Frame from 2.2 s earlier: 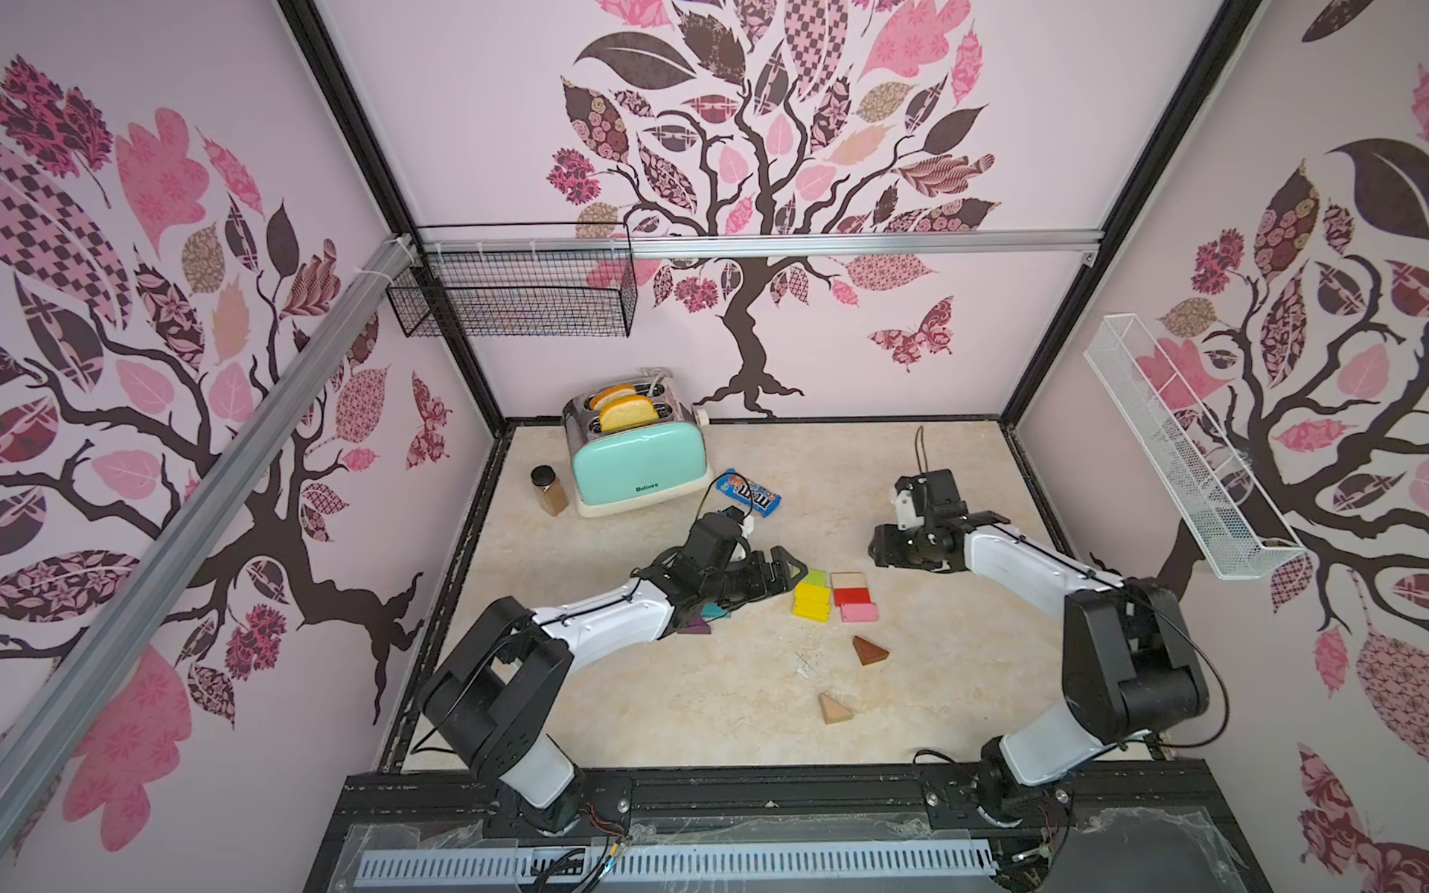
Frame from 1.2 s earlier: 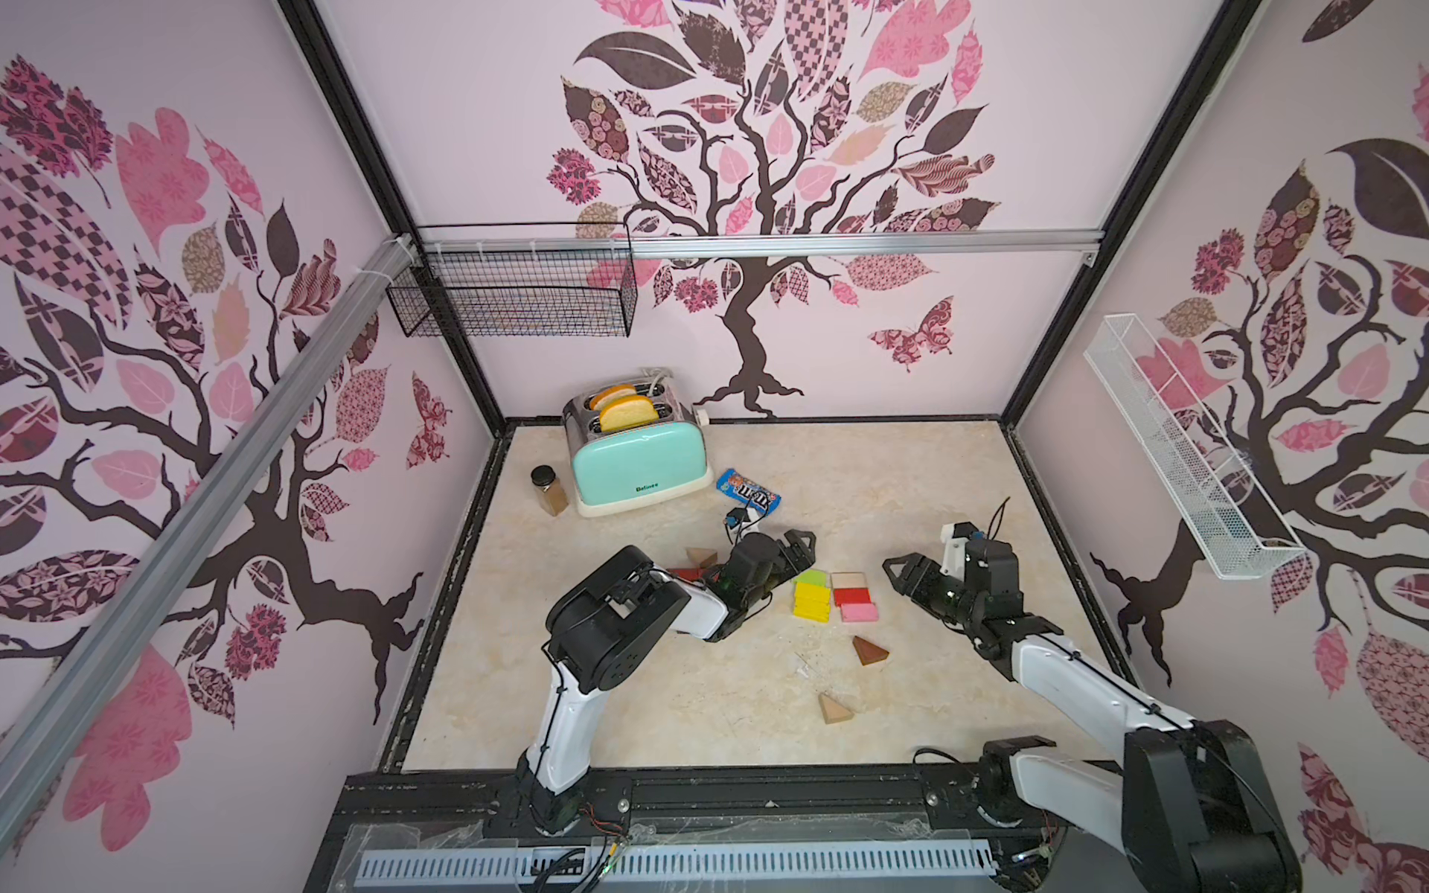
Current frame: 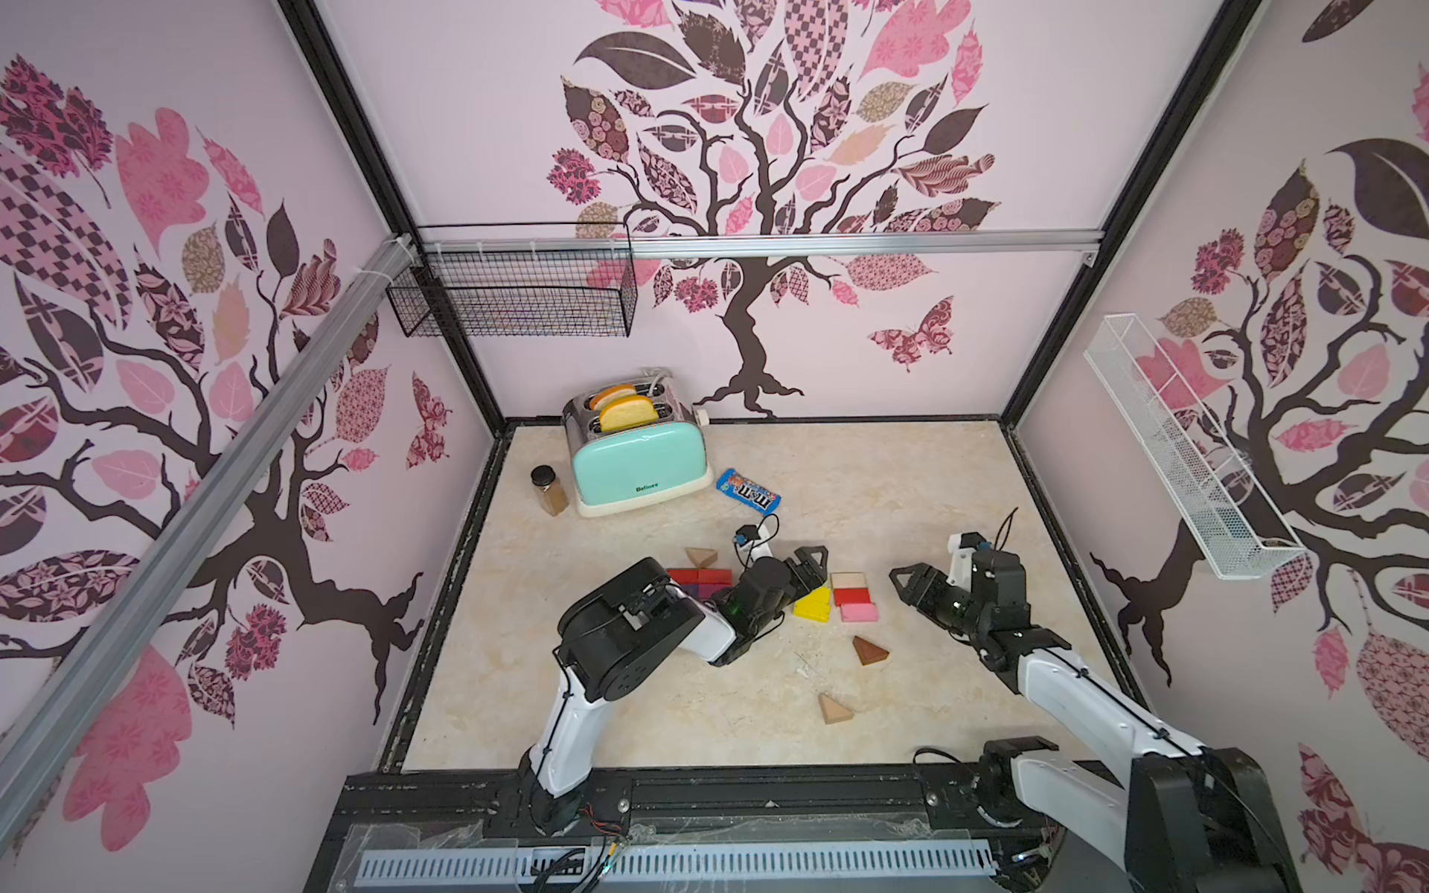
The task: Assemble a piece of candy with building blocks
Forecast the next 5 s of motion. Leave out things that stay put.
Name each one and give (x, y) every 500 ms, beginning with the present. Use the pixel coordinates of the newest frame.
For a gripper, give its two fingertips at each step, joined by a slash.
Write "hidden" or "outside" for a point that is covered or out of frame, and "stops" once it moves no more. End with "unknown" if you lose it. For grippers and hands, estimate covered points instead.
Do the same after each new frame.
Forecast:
robot's left gripper: (792, 571)/(824, 551) (795, 575)/(824, 554) (793, 579)/(820, 554) (793, 582)/(819, 555) (796, 585)/(820, 556) (798, 587)/(820, 557) (798, 588)/(819, 556) (796, 592)/(818, 560) (785, 618)/(816, 590) (816, 633)/(847, 608) (832, 632)/(859, 606)

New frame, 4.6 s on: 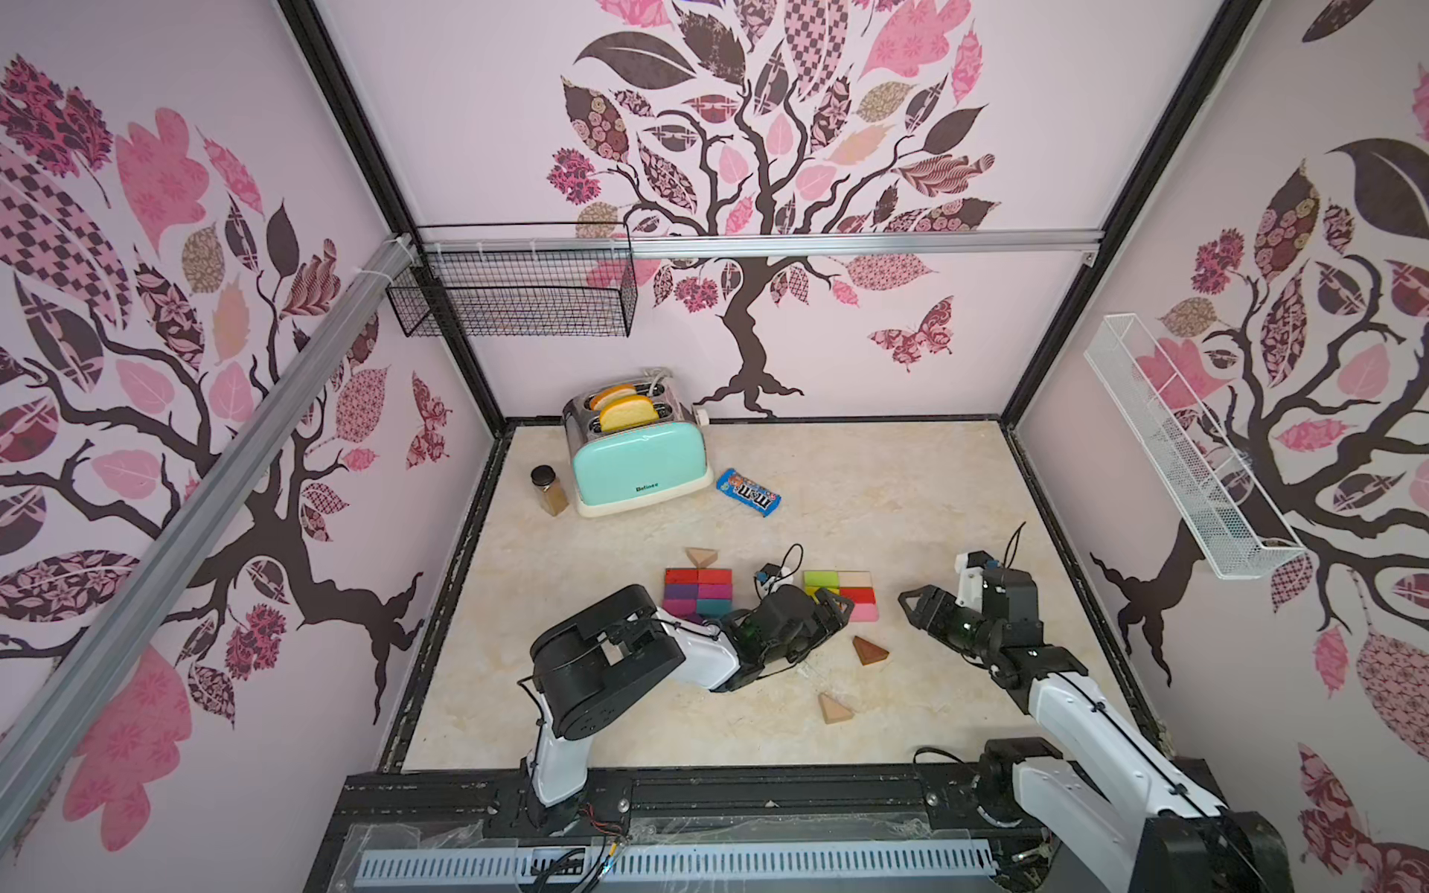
robot's left gripper: (820, 633)/(850, 608) (833, 631)/(861, 605) (826, 636)/(856, 611) (791, 627)/(820, 601) (795, 612)/(824, 588) (800, 614)/(829, 590) (804, 615)/(833, 591) (795, 606)/(823, 581) stops

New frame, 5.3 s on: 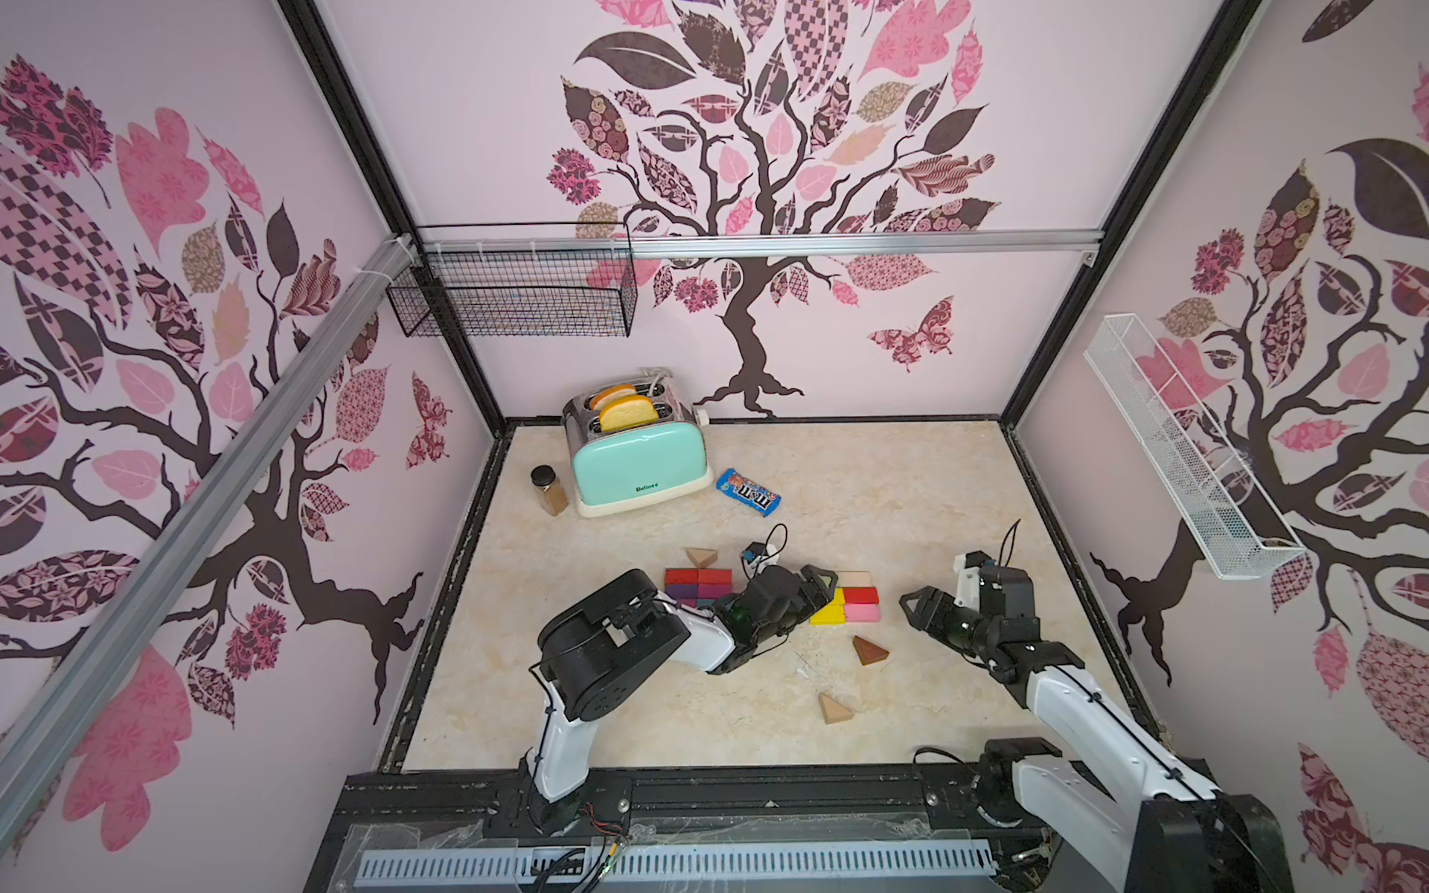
robot's left gripper: (805, 603)/(833, 580) (795, 600)/(823, 576) (789, 579)/(814, 552) (794, 576)/(817, 549) (794, 576)/(818, 550) (795, 576)/(818, 550) (796, 577)/(819, 551) (796, 577)/(819, 551) (777, 599)/(809, 577) (735, 652)/(778, 643) (740, 656)/(783, 652)
robot's right gripper: (901, 599)/(926, 613) (898, 598)/(922, 612) (886, 577)/(906, 595) (873, 572)/(888, 588) (868, 576)/(880, 590) (866, 579)/(877, 592) (865, 581)/(876, 593) (864, 584)/(876, 596) (884, 564)/(902, 574) (870, 635)/(894, 643) (860, 633)/(884, 641)

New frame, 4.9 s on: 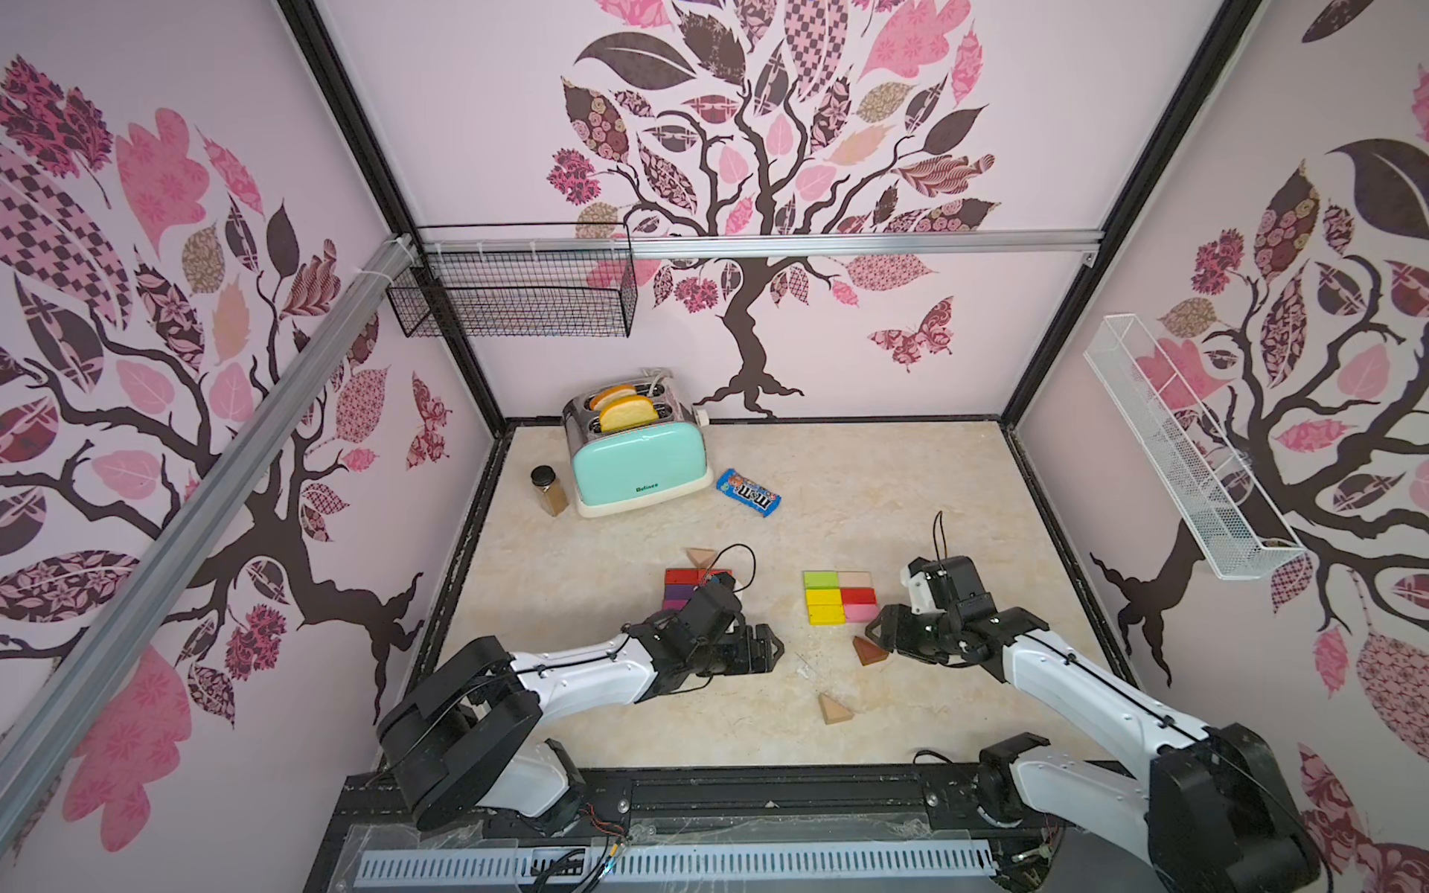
robot's left gripper: (741, 655)/(783, 651) (738, 655)/(781, 650) (735, 652)/(776, 646) (735, 652)/(776, 646) (735, 652)/(776, 645) (730, 652)/(773, 647) (713, 676)/(759, 675) (699, 696)/(746, 693) (695, 705)/(742, 699) (692, 699)/(737, 691) (692, 691)/(738, 683)
robot's right gripper: (865, 631)/(890, 639) (854, 651)/(876, 658) (837, 660)/(859, 667) (830, 654)/(852, 661) (826, 648)/(848, 655) (836, 649)/(860, 655) (826, 697)/(854, 690) (824, 711)/(850, 696) (827, 722)/(851, 705) (827, 717)/(840, 706) (797, 608)/(811, 598)

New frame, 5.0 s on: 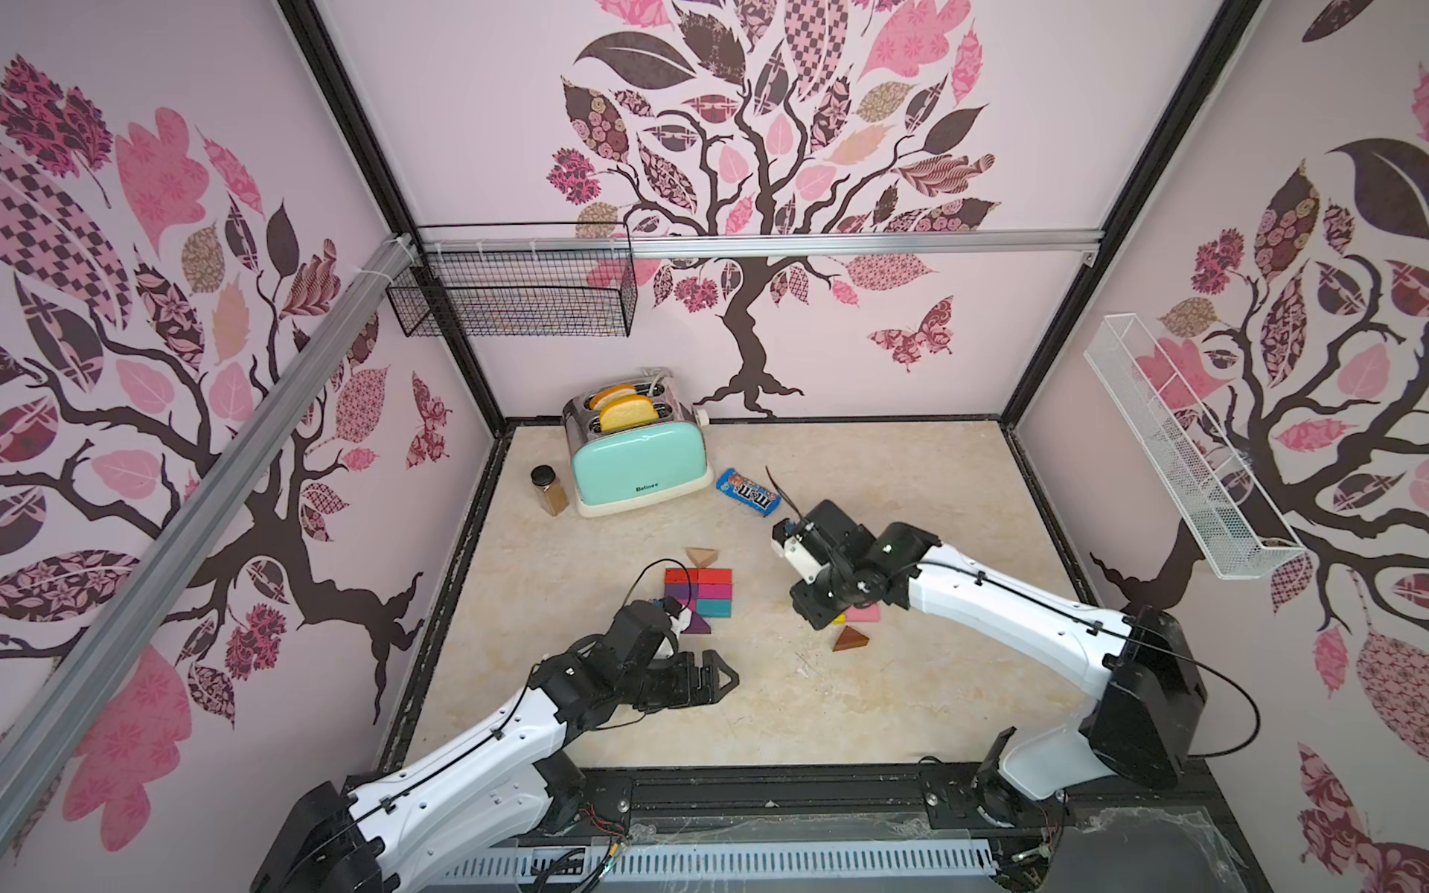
robot's left gripper: (692, 691)/(738, 683) (688, 688)/(734, 680) (703, 664)/(748, 656) (715, 652)/(759, 644) (715, 642)/(756, 631) (712, 631)/(750, 615) (711, 628)/(747, 612) (710, 627)/(745, 609) (710, 627)/(745, 610) (692, 612)/(732, 599) (687, 584)/(730, 572)
robot's right gripper: (797, 608)/(811, 598) (814, 562)/(819, 547) (836, 539)/(838, 526) (833, 551)/(834, 537) (837, 553)/(837, 540) (839, 557)/(839, 544) (840, 562)/(840, 549) (838, 563)/(838, 551) (834, 561)/(835, 541) (830, 544)/(837, 516) (828, 516)/(843, 491)

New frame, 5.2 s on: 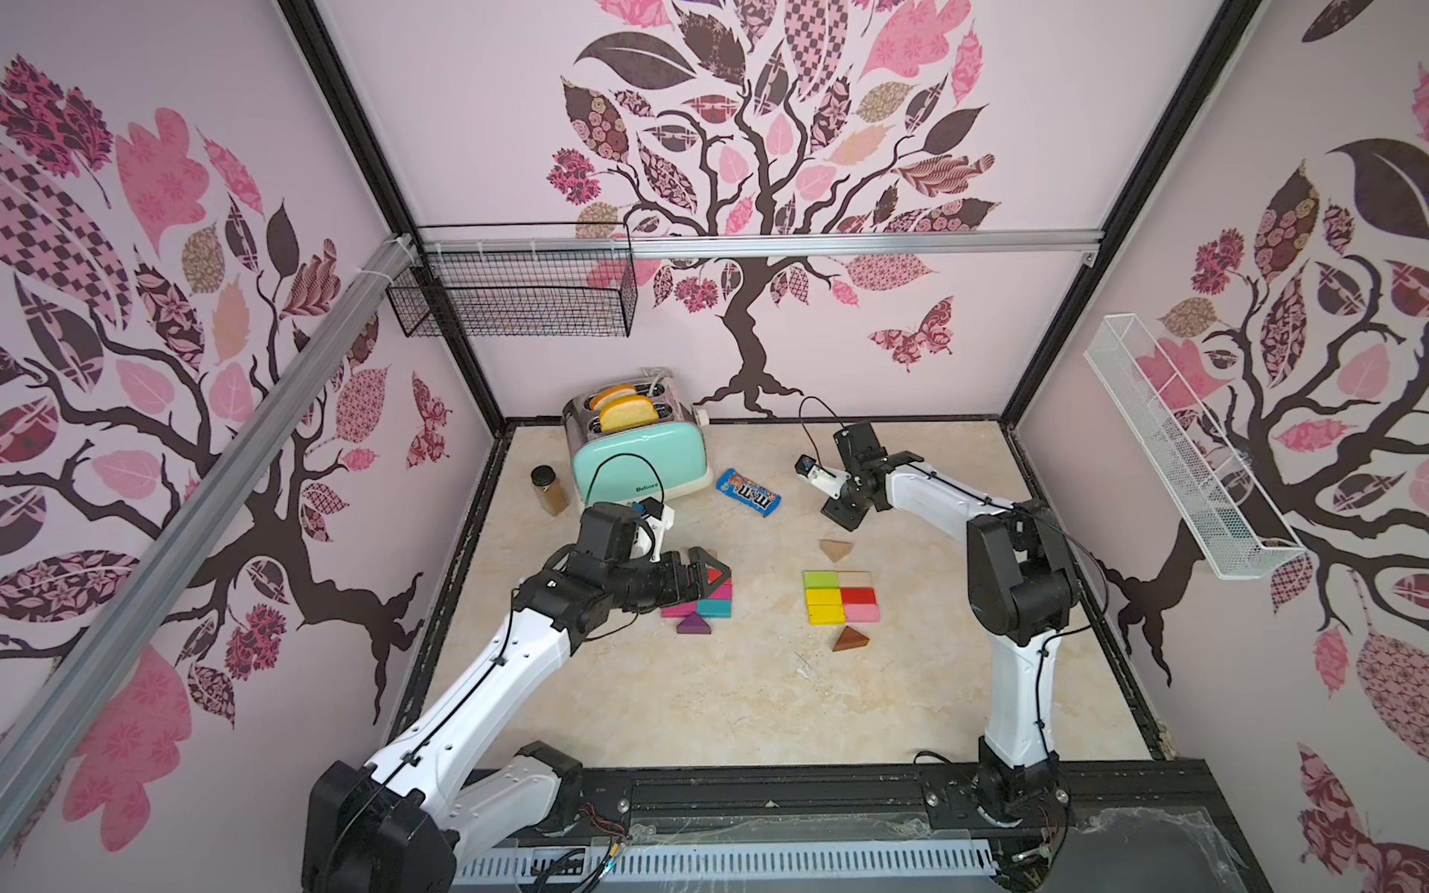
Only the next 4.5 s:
robot's left gripper: (686, 586)/(729, 574) (691, 584)/(733, 572) (690, 590)/(732, 577) (689, 590)/(731, 578) (688, 593)/(729, 579) (688, 594)/(729, 581) (685, 593)/(726, 580) (571, 527)/(629, 513) (521, 559)/(576, 539) (534, 549)/(587, 535)
robot's right gripper: (831, 516)/(846, 492) (838, 525)/(852, 500) (835, 536)/(847, 511) (830, 548)/(841, 523) (825, 547)/(836, 522) (812, 549)/(821, 524) (811, 541)/(823, 515) (863, 513)/(912, 493) (891, 538)/(942, 532) (909, 530)/(960, 532)

